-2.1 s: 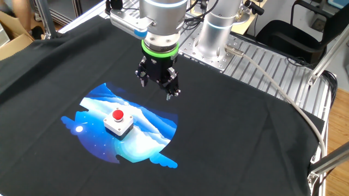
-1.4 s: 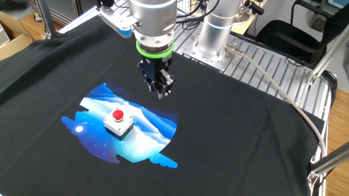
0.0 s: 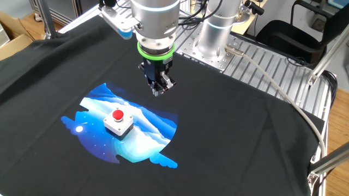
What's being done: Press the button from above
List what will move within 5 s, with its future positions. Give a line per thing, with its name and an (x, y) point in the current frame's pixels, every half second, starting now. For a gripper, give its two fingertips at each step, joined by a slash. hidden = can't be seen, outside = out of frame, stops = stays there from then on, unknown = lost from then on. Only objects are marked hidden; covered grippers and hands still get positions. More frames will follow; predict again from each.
gripper: (157, 94)/(157, 94) (156, 95)/(156, 95) (153, 96)/(153, 96) (148, 98)/(148, 98) (142, 100)/(142, 100) (137, 101)/(137, 101) (132, 101)/(132, 101) (126, 103)/(126, 103) (121, 104)/(121, 104) (120, 104)/(120, 104) (119, 106)/(119, 106)

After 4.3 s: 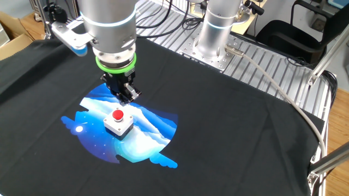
gripper: (121, 104)/(121, 104) (120, 105)/(120, 105) (118, 106)/(118, 106) (117, 109)/(117, 109) (118, 110)/(118, 110) stops

